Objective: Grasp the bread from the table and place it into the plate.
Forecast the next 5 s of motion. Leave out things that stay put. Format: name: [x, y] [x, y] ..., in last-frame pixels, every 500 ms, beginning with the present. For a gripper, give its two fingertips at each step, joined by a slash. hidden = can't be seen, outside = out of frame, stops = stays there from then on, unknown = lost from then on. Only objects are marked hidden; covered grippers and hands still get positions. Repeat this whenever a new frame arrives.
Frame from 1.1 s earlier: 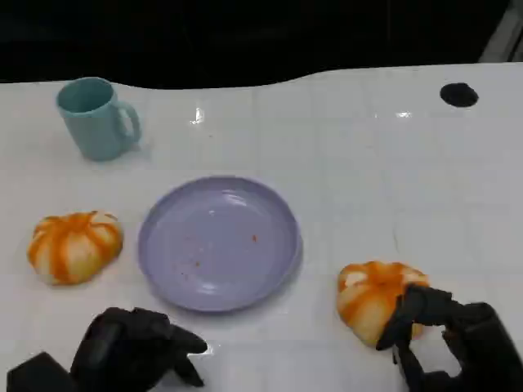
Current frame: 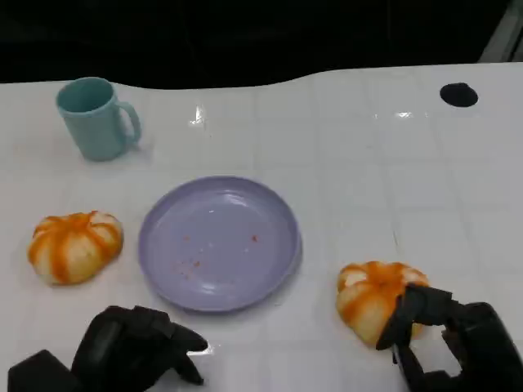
orange-striped bread roll: [383, 303] [383, 303] [383, 303] [383, 303] [383, 303] [375, 298] [350, 277] [325, 255] [300, 234] [265, 221] [240, 229]
left gripper: [201, 382]/[206, 345] [202, 381]/[207, 344] [202, 380]/[207, 343] [204, 378]/[208, 341] [204, 378]/[208, 342] [204, 381]/[208, 345] [205, 382]/[209, 346] [205, 383]/[209, 348] [205, 385]/[210, 350] [207, 387]/[212, 352] [209, 386]/[215, 352]
right gripper: [397, 341]/[378, 347] [401, 347]/[368, 309] [404, 354]/[358, 271] [400, 357]/[345, 261] [397, 356]/[346, 271] [378, 334]/[343, 275] [355, 313]/[322, 256] [331, 293]/[302, 237] [307, 272]/[281, 218] [271, 257]/[241, 206] [257, 255]/[228, 198]

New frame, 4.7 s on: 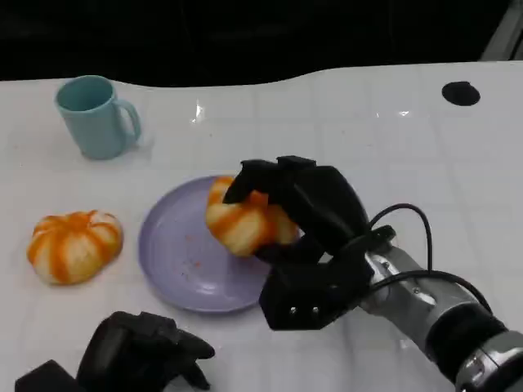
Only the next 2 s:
orange-striped bread roll: [251, 216] [232, 237] [213, 258] stops
right gripper: [256, 252]/[225, 201] [258, 258]/[230, 196] [261, 265]/[235, 190] [322, 290]/[297, 254] [382, 315]/[359, 318]

